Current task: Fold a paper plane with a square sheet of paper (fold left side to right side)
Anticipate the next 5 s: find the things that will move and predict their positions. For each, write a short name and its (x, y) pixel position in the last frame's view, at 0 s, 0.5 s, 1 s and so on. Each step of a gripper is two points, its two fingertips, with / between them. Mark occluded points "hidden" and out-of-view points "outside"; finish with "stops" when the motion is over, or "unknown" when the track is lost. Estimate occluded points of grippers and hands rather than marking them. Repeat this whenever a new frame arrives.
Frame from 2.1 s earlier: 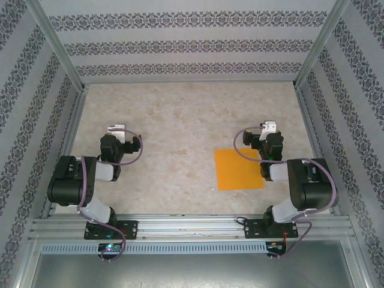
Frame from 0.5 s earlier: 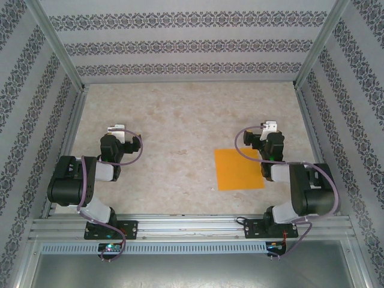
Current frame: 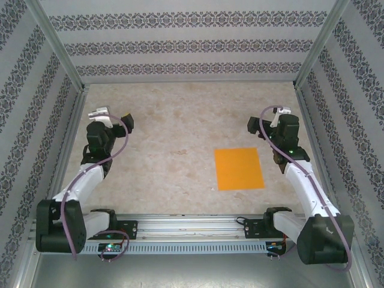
orange square paper sheet: (239, 169) (239, 169) (237, 167) (225, 160) (209, 153) (200, 151) (200, 151) (200, 151) (200, 150) (200, 149) (197, 148)
robot's left gripper: (106, 118)/(127, 115) (131, 145)/(145, 138) (151, 158)/(165, 152) (149, 156)/(163, 149) (148, 157)/(162, 150) (148, 157)/(162, 150) (159, 158)/(168, 153) (179, 157)/(183, 155) (183, 162)/(184, 161) stops
robot's right gripper: (254, 119)/(274, 124) (235, 154)/(251, 161) (219, 169)/(235, 174) (208, 161)/(223, 166) (187, 152)/(201, 157) (181, 150)/(195, 155) (193, 138)/(210, 144) (202, 136)/(221, 138) (201, 140)/(219, 141) (198, 142)/(216, 143) (195, 145)/(210, 146)

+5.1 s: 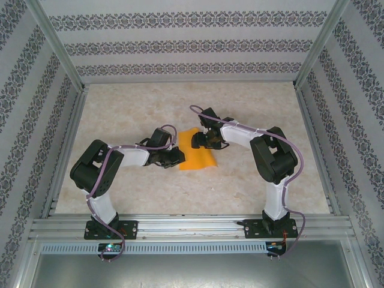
orange square paper sheet: (197, 148) (199, 141) (201, 135) (195, 133) (187, 135) (187, 145) (187, 160) (185, 162) (186, 162) (189, 162) (191, 160)
robot's left gripper: (183, 162)/(185, 161) (174, 156)/(181, 153) (160, 141)/(170, 137) (169, 130)/(173, 131) (177, 131)/(177, 131) (177, 139)/(177, 139) (171, 158)/(171, 158) (169, 159)/(170, 158) (170, 159)/(175, 156) (184, 157)/(191, 155) (190, 157)/(191, 156)
robot's right gripper: (196, 146)/(209, 147) (198, 149)/(203, 150) (200, 135)/(202, 135) (198, 130)/(199, 130) (192, 131)/(193, 130) (201, 129)/(209, 129) (206, 143)/(209, 144) (204, 161)/(204, 161) (204, 163)/(204, 163) (202, 163)/(202, 163) (201, 162)/(201, 162)

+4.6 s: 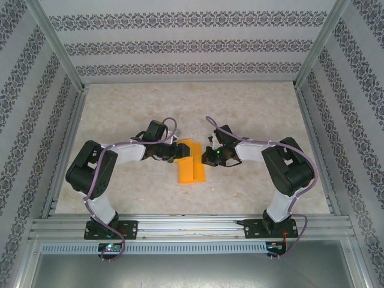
robot's left gripper: (185, 158)/(191, 156) (190, 157)/(191, 157) (190, 158)/(191, 158) (191, 157)/(191, 157) (187, 157)/(191, 155) (179, 156)/(187, 155) (180, 162)/(189, 161) stops
robot's right gripper: (202, 163)/(202, 163) (201, 162)/(201, 162) (202, 154)/(208, 157) (193, 156)/(198, 159) (196, 158)/(196, 158) (197, 157)/(198, 157) (197, 158)/(197, 158) (197, 157)/(203, 159) (211, 151)/(219, 154) stops

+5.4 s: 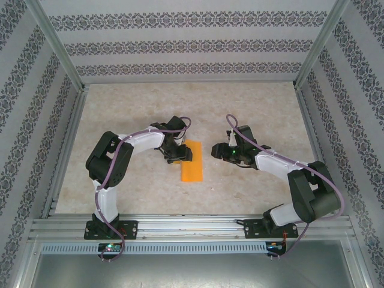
robot's left gripper: (180, 164)/(189, 163) (180, 164)/(189, 163) (180, 164)/(189, 163) (180, 164)/(190, 163) (178, 159)/(188, 158) (189, 160)/(191, 160) (185, 163)/(185, 163) (177, 162)/(177, 162) (186, 158)/(186, 158) (189, 162)/(189, 162) (189, 162)/(189, 162)
robot's right gripper: (213, 152)/(221, 155) (210, 154)/(217, 156) (196, 159)/(196, 159) (197, 162)/(197, 162) stops

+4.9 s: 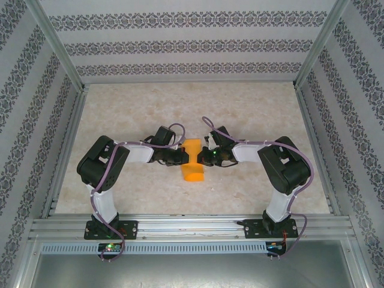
robot's left gripper: (189, 162)/(189, 162) (189, 162)/(189, 162) (189, 162)/(190, 162) (189, 163)/(189, 163) (185, 171)/(185, 171) (180, 178)/(181, 178) (187, 170)/(187, 170) (186, 175)/(186, 175) (181, 183)/(181, 183) (185, 164)/(185, 164) (187, 165)/(187, 165)
robot's right gripper: (198, 162)/(198, 162) (198, 158)/(198, 158) (192, 151)/(192, 151) stops

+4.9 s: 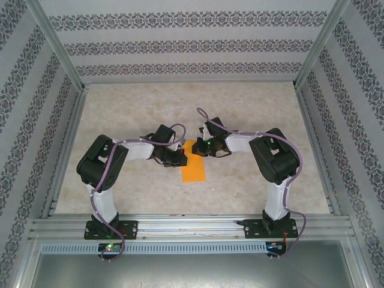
robot's left gripper: (187, 165)/(187, 165) (188, 165)/(188, 165) (189, 166)/(189, 166) (189, 164)/(189, 164) (191, 160)/(191, 160) (191, 156)/(191, 156) (191, 159)/(191, 159) (191, 159)/(191, 159) (187, 146)/(187, 145) (185, 140)/(185, 140) (177, 136)/(177, 136)
robot's right gripper: (193, 153)/(193, 153) (197, 151)/(197, 151) (195, 171)/(195, 171) (195, 171)/(195, 171) (196, 171)/(196, 171) stops

